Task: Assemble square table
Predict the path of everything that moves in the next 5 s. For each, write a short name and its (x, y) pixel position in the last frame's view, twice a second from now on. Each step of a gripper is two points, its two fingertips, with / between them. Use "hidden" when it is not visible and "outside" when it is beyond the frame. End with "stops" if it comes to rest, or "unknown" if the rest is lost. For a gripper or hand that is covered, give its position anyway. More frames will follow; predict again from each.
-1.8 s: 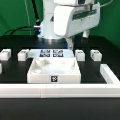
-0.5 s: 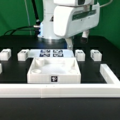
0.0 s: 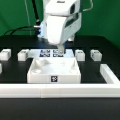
white square tabletop: (54, 70) (54, 70) (54, 70) (54, 70) (54, 70) (53, 70) (53, 71) (55, 71) (62, 71) (70, 72) (77, 75)
gripper: (63, 53)/(69, 46) (61, 53)/(66, 47) (57, 54)/(60, 49) (59, 56)/(60, 49) (59, 62)/(60, 55) (59, 66)/(60, 58) (60, 62)/(60, 61) (59, 62)/(60, 61) (63, 62)/(63, 62) (74, 64)/(74, 63) (79, 65)/(79, 65)

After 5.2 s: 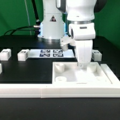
gripper: (80, 66)/(80, 65) (81, 67)/(81, 65) (81, 68)/(81, 61) (83, 53)/(86, 48) (83, 51)/(88, 47) (83, 50)/(96, 47) (85, 49)/(102, 48) (89, 50)/(105, 48) (88, 49)/(104, 48) stops

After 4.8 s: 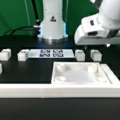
white table leg with tags: (96, 55) (96, 55) (96, 55) (96, 55) (96, 55) (95, 50) (95, 50) (97, 45) (99, 43) (101, 43) (103, 43)
gripper: (89, 48)/(104, 48) (88, 50)/(103, 49) (89, 54)/(104, 53) (89, 54)/(103, 54) (93, 54)/(99, 54) (91, 49)/(98, 49) (90, 47)/(97, 47) (94, 44)/(101, 43) (95, 43)/(103, 42) (96, 40)/(104, 39) (97, 41)/(106, 40)

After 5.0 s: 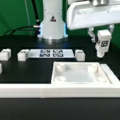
white table leg with tags: (103, 43) (102, 46) (102, 51) (104, 59) (104, 64) (102, 66) (102, 68) stops
gripper: (97, 41)/(106, 40) (94, 45)/(103, 44) (94, 46)/(103, 45) (99, 57)/(108, 56) (97, 61)/(106, 60) (95, 64)/(104, 62) (95, 66)/(104, 65) (93, 67)/(105, 65) (89, 67)/(109, 65) (90, 58)/(111, 55) (92, 61)/(113, 58)

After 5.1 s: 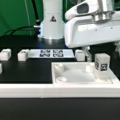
white square tabletop: (79, 76) (79, 76) (79, 76) (79, 76) (81, 75) stops
gripper: (93, 61)/(114, 58) (92, 61)/(113, 57) (91, 62)/(112, 58) (97, 61)/(106, 59) (97, 61)/(108, 60) (97, 60)/(106, 60) (97, 60)/(105, 61) (94, 60)/(113, 61) (94, 61)/(118, 60) (94, 62)/(117, 60) (95, 64)/(113, 60)

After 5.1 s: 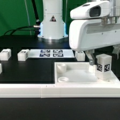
gripper: (95, 64)/(112, 60) (100, 63)/(108, 61) (98, 62)/(108, 61) (97, 62)/(108, 62) (98, 61)/(106, 62) (95, 61)/(113, 62) (93, 63)/(116, 63) (95, 64)/(117, 62) (95, 64)/(113, 61) (99, 63)/(108, 62) (99, 63)/(109, 62)

